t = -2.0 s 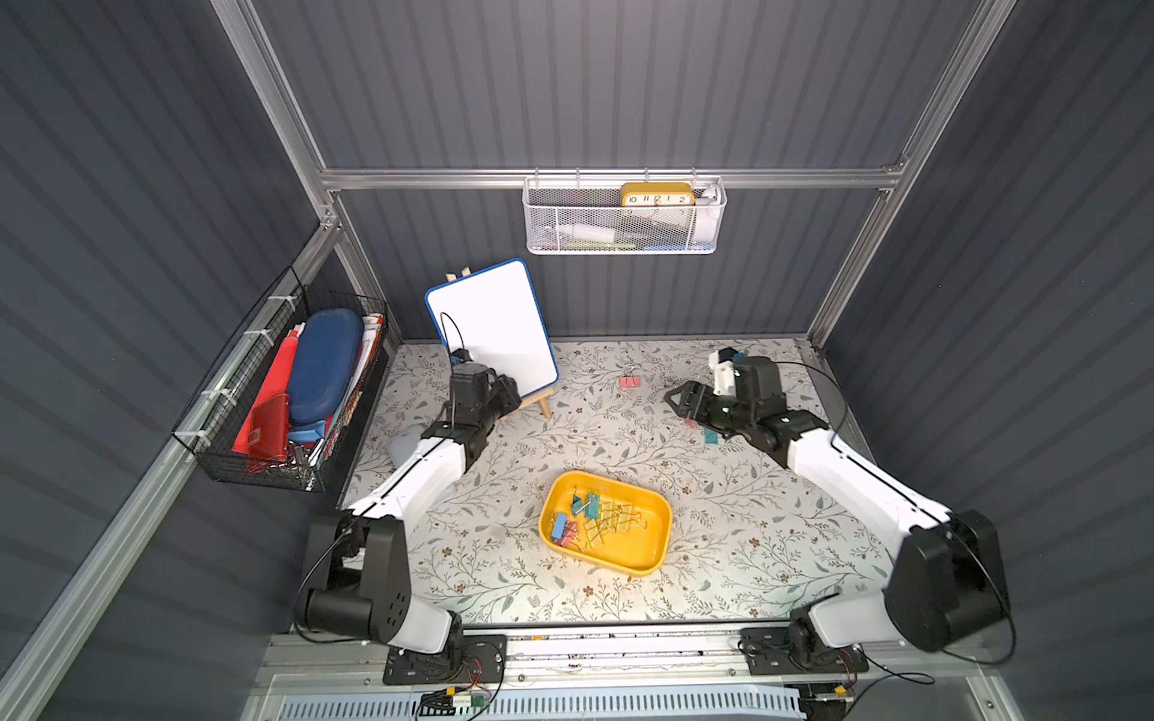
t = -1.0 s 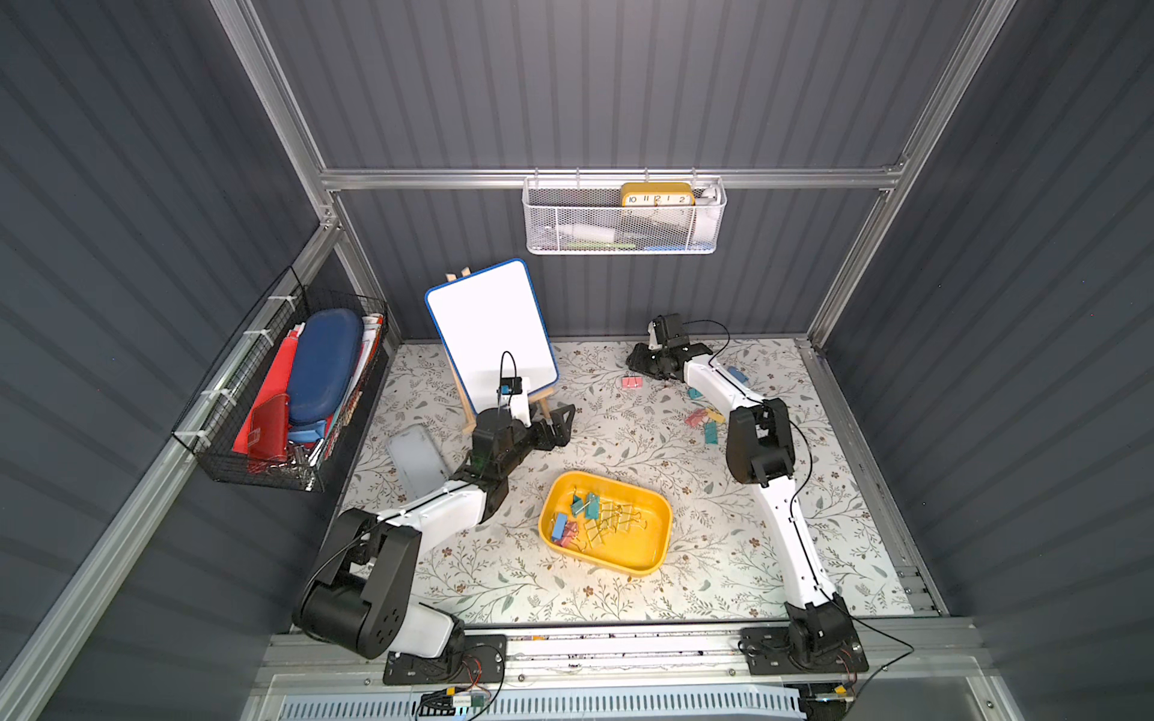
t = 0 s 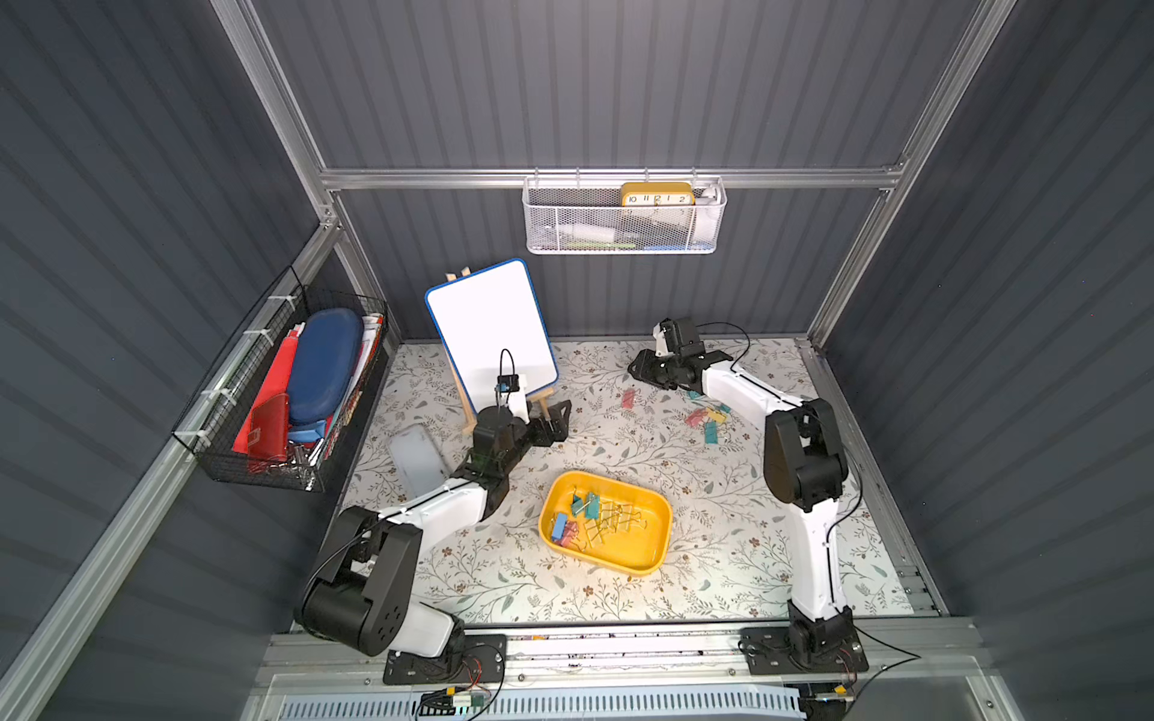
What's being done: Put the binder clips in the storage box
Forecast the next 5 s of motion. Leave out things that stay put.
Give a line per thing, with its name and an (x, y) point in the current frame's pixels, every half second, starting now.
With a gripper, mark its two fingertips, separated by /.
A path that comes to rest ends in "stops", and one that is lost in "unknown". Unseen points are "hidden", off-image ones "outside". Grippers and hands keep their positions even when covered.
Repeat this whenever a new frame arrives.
pink binder clip: (627, 398) (632, 401) (640, 426) (644, 467) hidden hidden hidden (633, 526) stops
right gripper: (629, 370)/(638, 380) (635, 385)/(643, 396) (644, 416)/(651, 430) (649, 459)/(654, 475) (632, 498)/(638, 514) (622, 513)/(631, 529) (623, 512)/(636, 528) (652, 461)/(668, 479) (684, 414)/(702, 434) (690, 407)/(703, 425) (687, 401)/(695, 415)

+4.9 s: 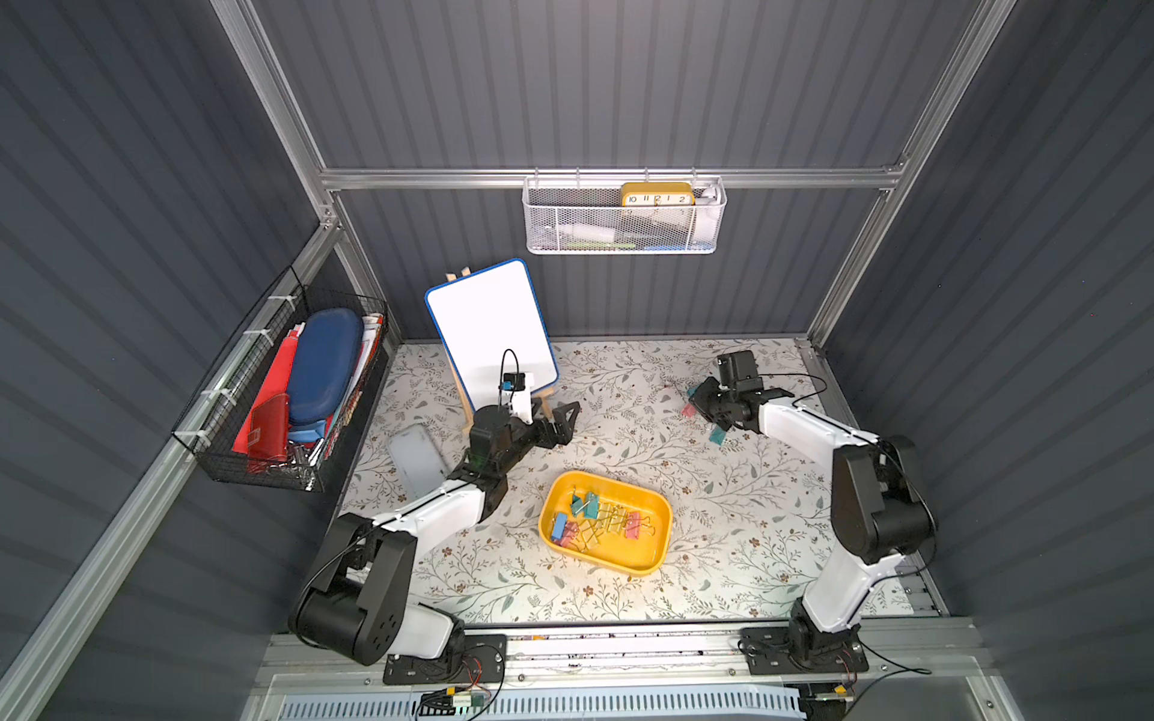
pink binder clip: (689, 409) (662, 406) (629, 514) (614, 536) (606, 544) stops
left gripper: (579, 406)/(572, 438) (588, 409)/(575, 443) (588, 407)/(575, 443) (586, 406)/(575, 442) (584, 406)/(573, 442) (668, 380)/(664, 409) (682, 376)/(678, 400) (674, 376)/(669, 399) (671, 378)/(666, 399) (664, 400)/(655, 420) (617, 464)/(607, 484)
right gripper: (691, 400)/(698, 415) (673, 402)/(682, 416) (638, 505)/(646, 519) (617, 526)/(623, 540) (611, 516)/(626, 535) (697, 449)/(698, 474) (717, 438)/(716, 463) (714, 438)/(717, 462) (715, 437)/(720, 461) (717, 435)/(723, 460) (706, 438)/(719, 462)

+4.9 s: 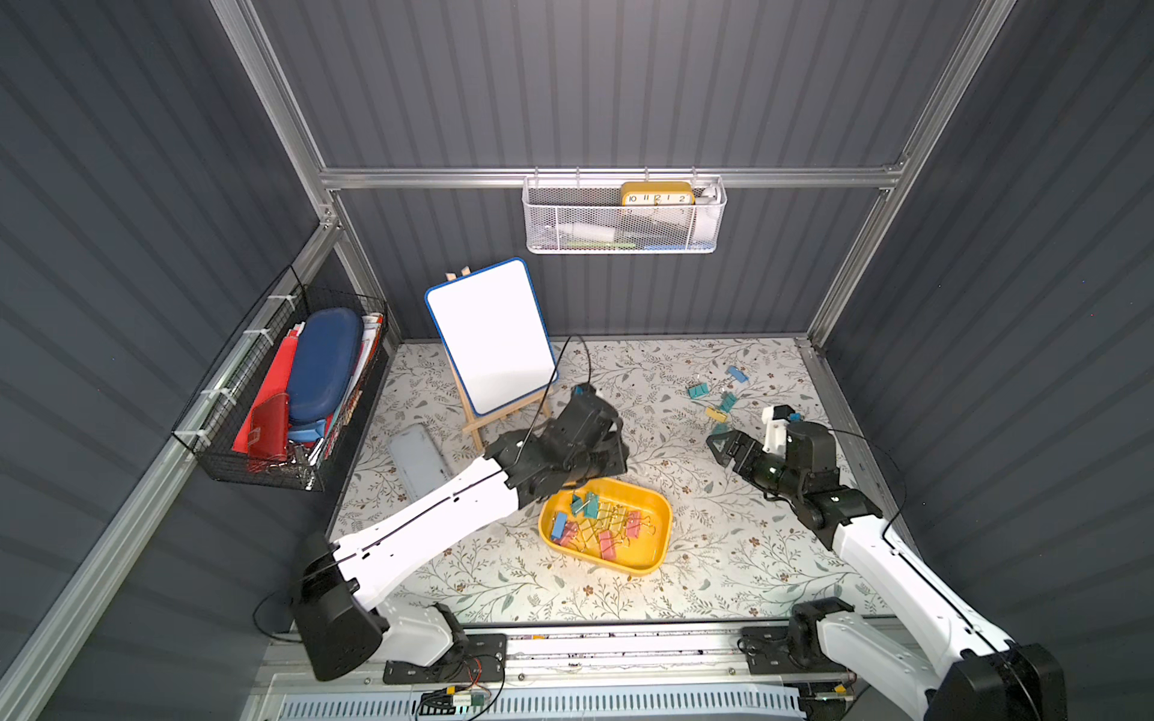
teal binder clip: (718, 433) (718, 433) (718, 433) (718, 433) (718, 433) (723, 431) (722, 421) (664, 500) (631, 546) (617, 552) (624, 553)
left gripper: (626, 454)/(617, 476) (591, 490)/(579, 505) (582, 481)/(568, 497) (577, 415)/(576, 437) (585, 400)/(584, 427) (586, 394)/(583, 427) stops
right gripper: (707, 438)/(719, 461) (703, 440)/(719, 463) (701, 440)/(719, 463) (700, 430)/(718, 453) (719, 416)/(736, 440) (729, 419)/(740, 436) (734, 417)/(743, 431) (675, 489)/(681, 505) (638, 532)/(642, 546) (627, 541)/(631, 557) (662, 452)/(674, 474)

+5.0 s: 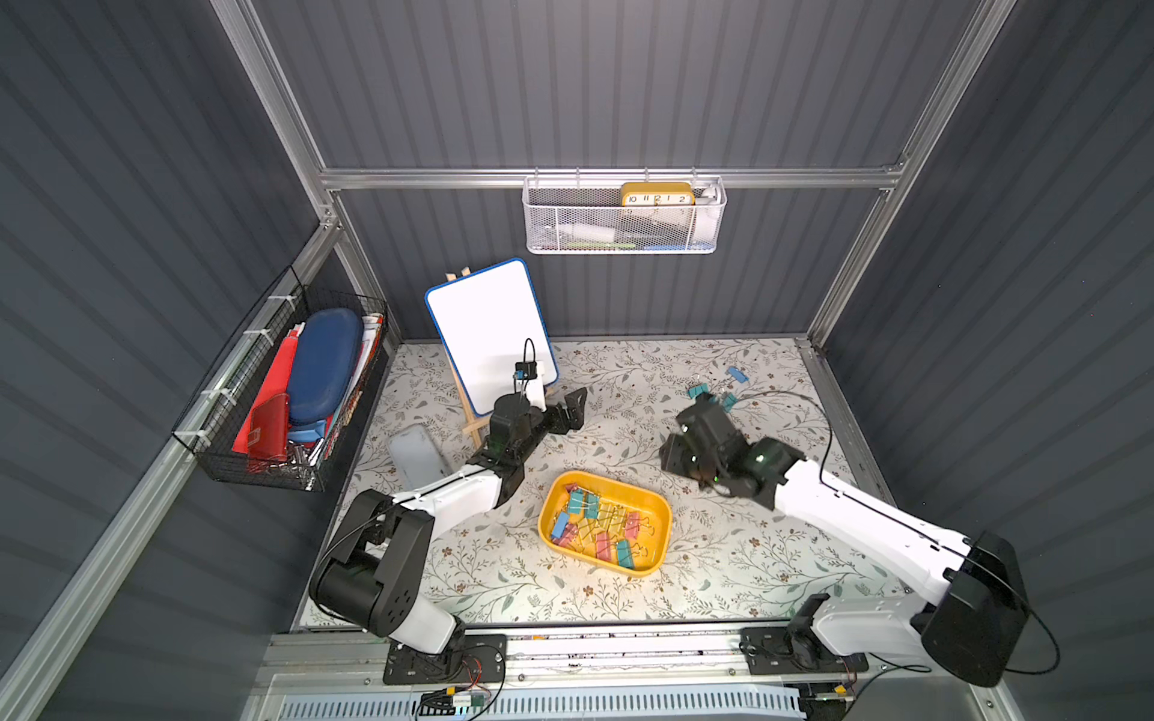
yellow binder clip: hidden (716, 416) hidden hidden (682, 411) hidden hidden hidden hidden (638, 535) (638, 535)
right gripper: (662, 452)/(674, 474) (707, 391)/(728, 418) (703, 404)/(721, 433) (705, 404)/(721, 430) (692, 416)/(703, 434) (669, 468)/(677, 485) (647, 513)/(655, 530) (629, 515)/(641, 530) (626, 519)/(643, 535) (653, 435)/(674, 453) (663, 404)/(687, 424)

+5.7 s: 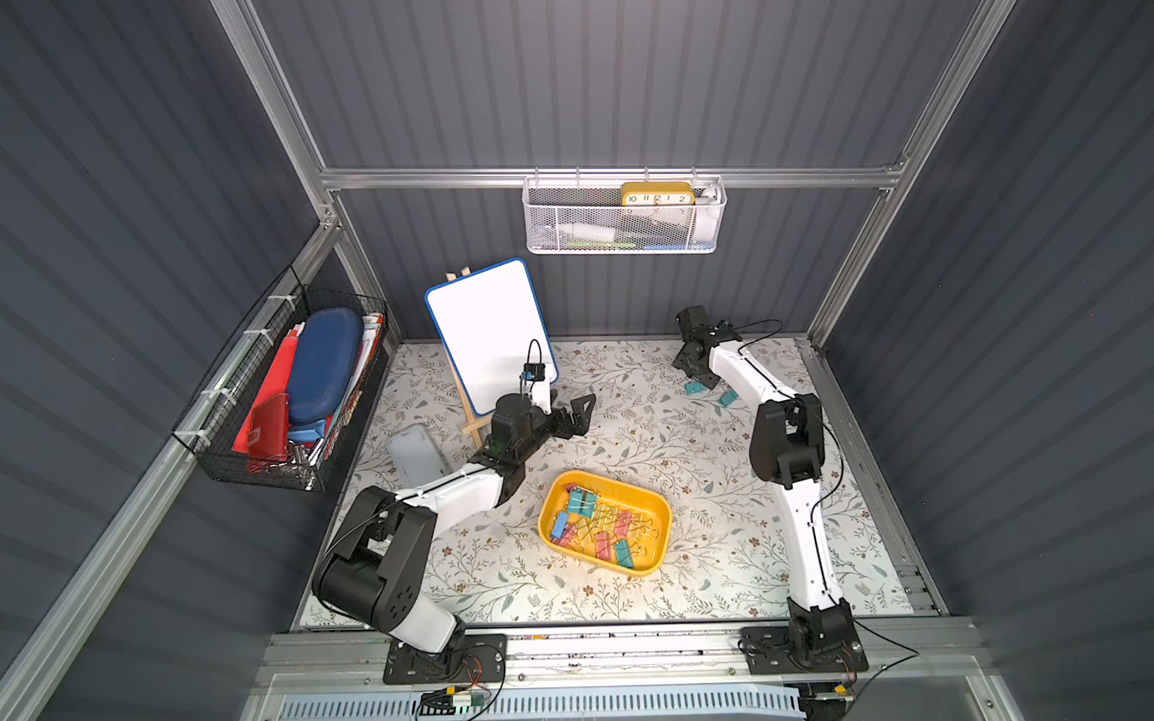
left gripper: (595, 395)/(588, 431) (595, 395)/(588, 431) (595, 395)/(588, 431) (595, 395)/(588, 431) (637, 380)/(630, 410) (691, 362)/(683, 384) (692, 371)/(683, 389) (690, 378)/(682, 391) (691, 374)/(684, 388) (687, 414)/(682, 432) (652, 475)/(644, 493)
right gripper: (676, 366)/(705, 388) (673, 364)/(700, 384) (669, 362)/(696, 380) (669, 361)/(693, 376) (710, 389)/(724, 410) (761, 425)/(763, 454) (752, 442)/(756, 468) (745, 450)/(752, 475) (747, 442)/(753, 465) (747, 432)/(752, 454) (737, 427)/(745, 449)

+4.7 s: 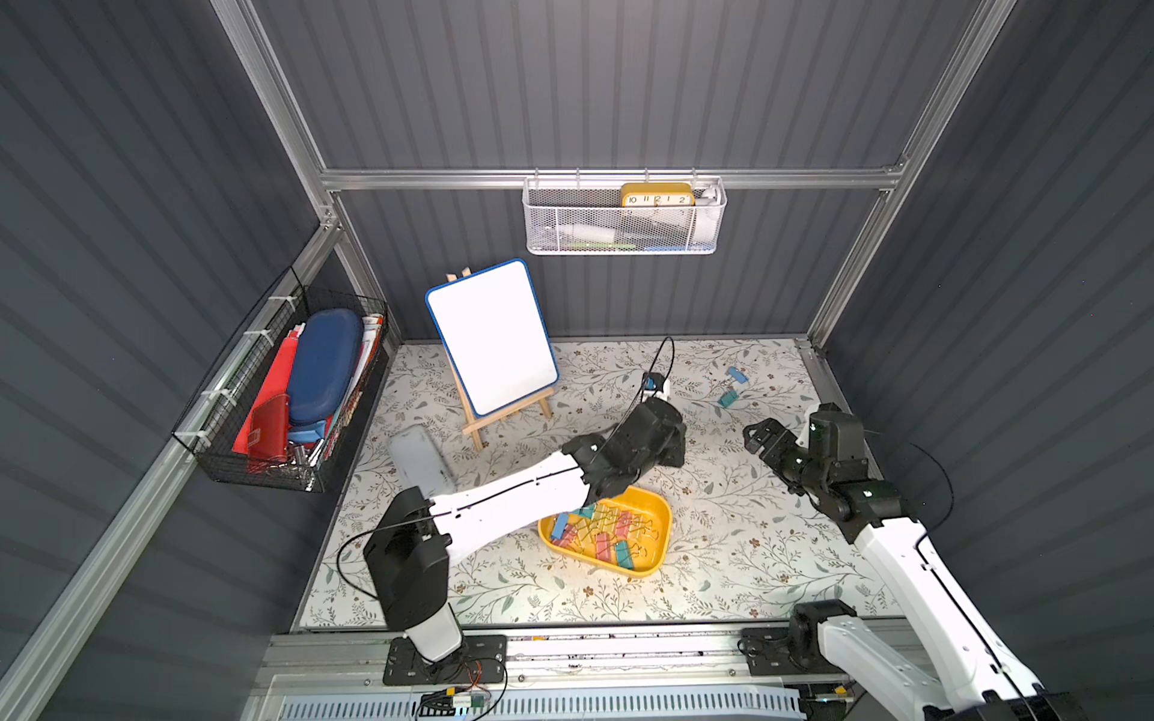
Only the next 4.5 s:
teal binder clip: (727, 398) (727, 398) (727, 398) (727, 398) (727, 398) (727, 398) (728, 398) (728, 400) (669, 466) (652, 523)
left gripper: (683, 443)/(680, 463) (631, 496)/(621, 513) (601, 513)/(585, 531) (569, 453)/(563, 474) (568, 405)/(567, 434) (583, 398)/(579, 433) stops
right gripper: (745, 429)/(750, 451) (732, 426)/(742, 448) (725, 424)/(738, 446) (720, 389)/(739, 414) (730, 366)/(749, 393) (728, 376)/(747, 406) (733, 383)/(746, 404) (743, 394)/(752, 411) (691, 460)/(703, 478) (673, 507)/(679, 526)

